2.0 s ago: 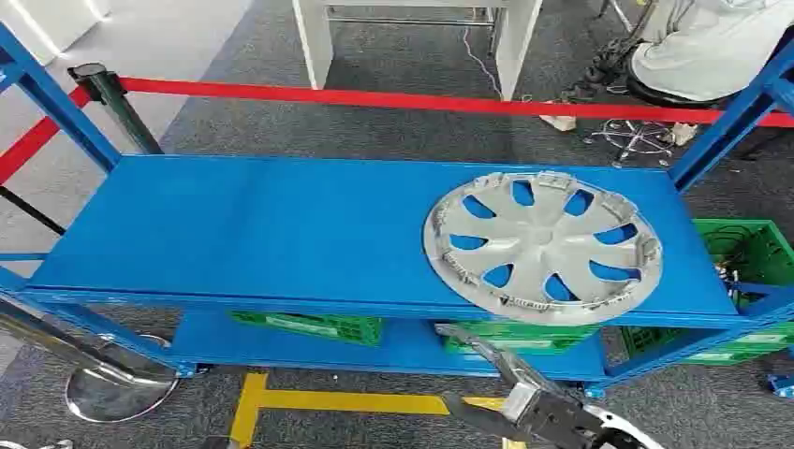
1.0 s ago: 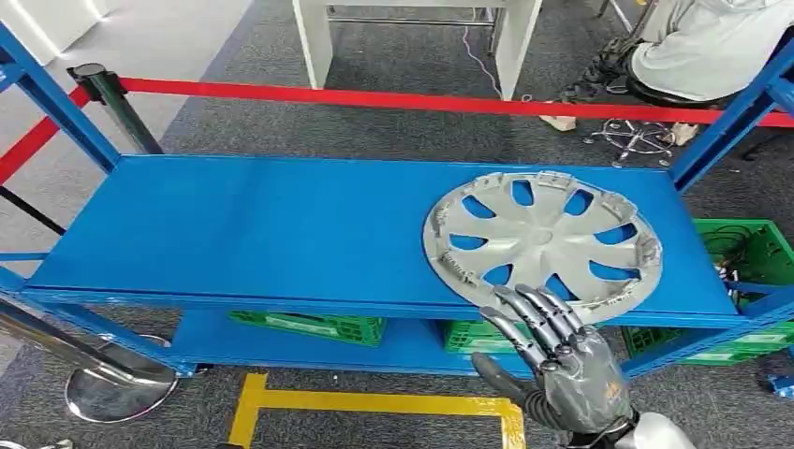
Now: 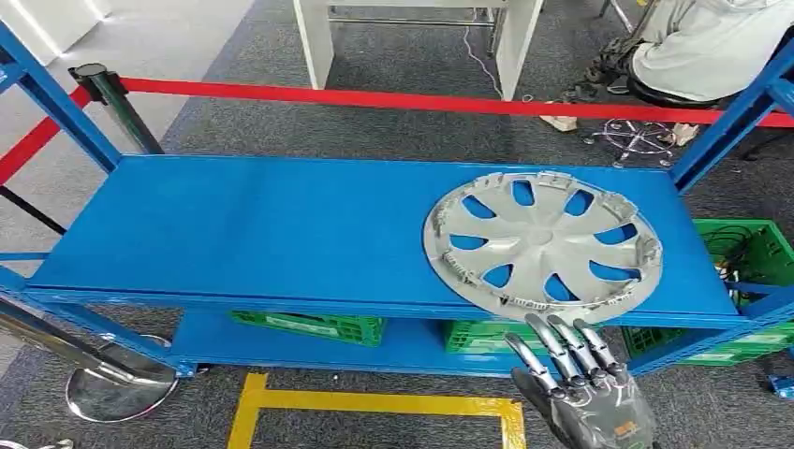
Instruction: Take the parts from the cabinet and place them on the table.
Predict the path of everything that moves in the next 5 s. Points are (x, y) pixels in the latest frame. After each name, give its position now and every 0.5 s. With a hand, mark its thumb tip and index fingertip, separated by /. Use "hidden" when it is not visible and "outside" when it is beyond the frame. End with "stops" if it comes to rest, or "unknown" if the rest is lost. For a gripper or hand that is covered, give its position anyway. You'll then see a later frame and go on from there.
right robot hand: (515, 372)/(510, 336) (504, 371)/(494, 337) (495, 357)/(479, 324) (491, 354)/(472, 318) (489, 350)/(463, 310) (499, 342)/(476, 303) (514, 335)/(496, 294) (529, 330)/(513, 287) (536, 332)/(522, 287) (533, 329)/(519, 288) (523, 324)/(506, 288)

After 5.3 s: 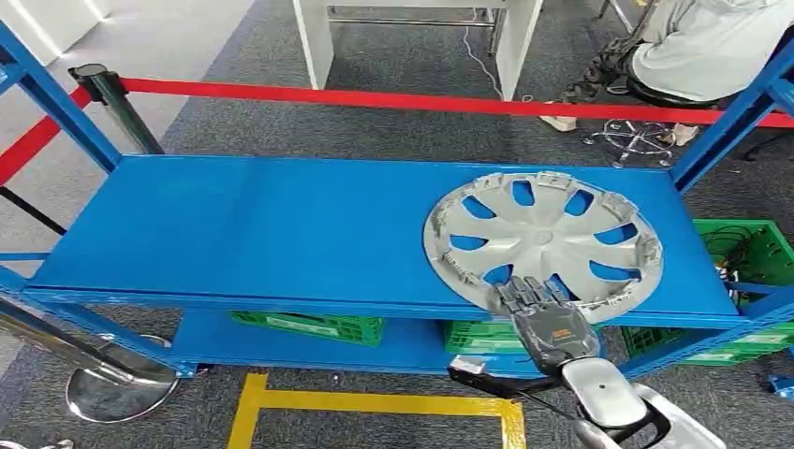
grey plastic hubcap: (542, 247) (540, 246) (543, 240) (523, 206) (500, 185) (485, 179) (490, 186) (516, 191) (519, 193) (460, 213) (400, 234)
right robot hand: (517, 321)/(499, 288) (518, 317)/(503, 297) (517, 317)/(501, 303) (508, 303)/(490, 289) (503, 295)/(485, 277) (498, 297)/(481, 278) (501, 308)/(487, 288) (520, 318)/(511, 295) (537, 322)/(525, 302) (521, 335)/(502, 315) (499, 349)/(477, 328)

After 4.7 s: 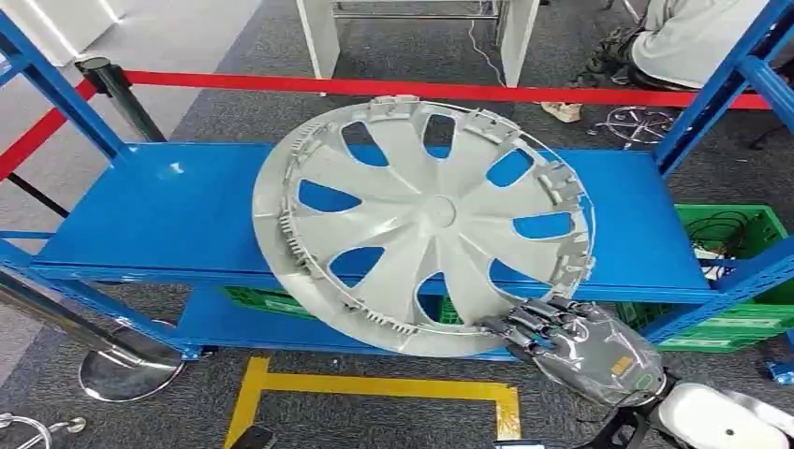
grey plastic hubcap: (424, 227) (385, 238) (385, 233) (423, 234) (479, 247) (479, 253) (485, 232) (473, 241) (474, 229) (459, 232) (463, 218)
right robot hand: (507, 344)/(485, 322) (494, 352)/(471, 332) (493, 350)/(468, 330) (516, 352)/(495, 332) (550, 375)/(531, 353) (558, 381)/(538, 360) (556, 370)/(537, 346) (550, 373)/(531, 351) (543, 367)/(526, 344) (533, 364)/(516, 340) (527, 356)/(511, 332)

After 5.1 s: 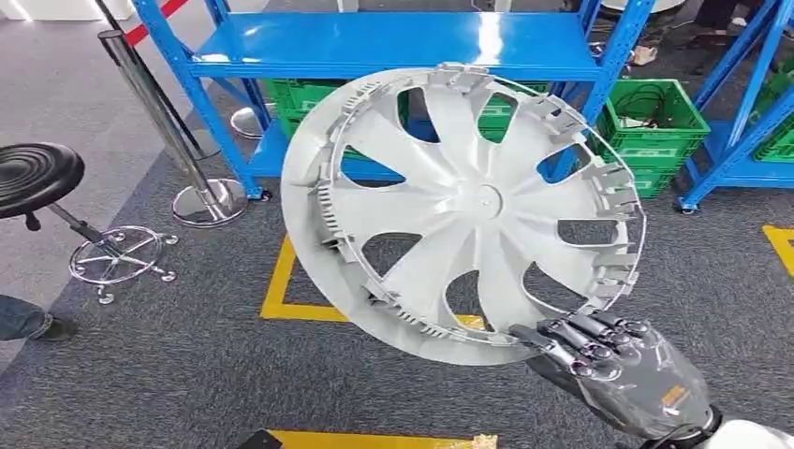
grey plastic hubcap: (464, 215) (479, 189) (493, 172) (504, 168) (513, 162) (524, 157) (527, 158) (523, 164) (519, 168) (539, 164) (523, 168)
right robot hand: (526, 355)/(510, 330) (527, 350)/(517, 322) (530, 348)/(525, 318) (535, 350)/(530, 320) (536, 346)/(533, 317) (537, 342)/(538, 313) (538, 343)/(539, 313) (540, 346)/(540, 316) stops

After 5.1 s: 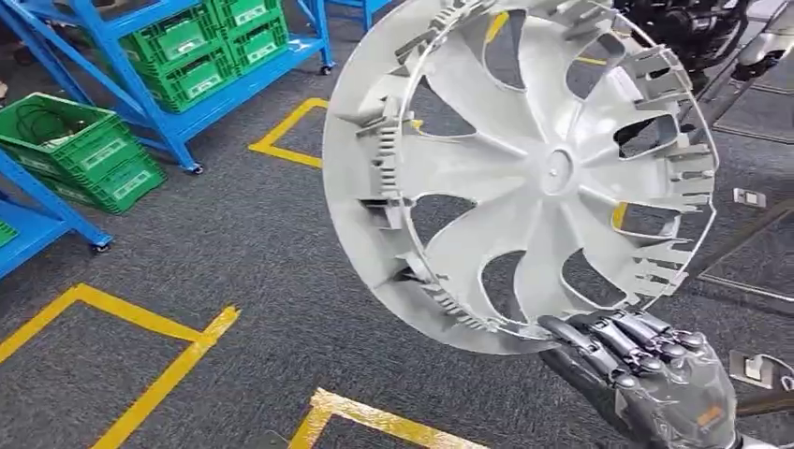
grey plastic hubcap: (520, 169) (534, 167) (542, 173) (555, 174) (555, 168) (549, 167) (546, 169) (538, 172) (531, 175) (539, 175) (550, 174)

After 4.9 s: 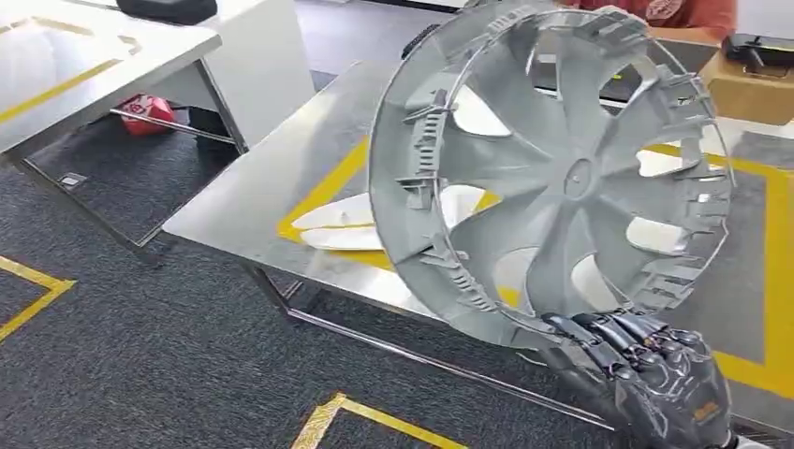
grey plastic hubcap: (551, 174) (547, 177) (547, 176) (540, 179) (534, 181) (534, 181) (542, 178) (543, 180) (538, 183) (546, 201) (589, 208)
right robot hand: (541, 347)/(543, 318) (542, 349)/(546, 318) (541, 349)/(545, 318) (540, 350)/(543, 319) (539, 352)/(541, 321) (539, 352)/(540, 321) (539, 349)/(542, 318) (539, 349)/(542, 318) (531, 346)/(535, 314) (543, 338)/(546, 303) (595, 322)/(588, 283)

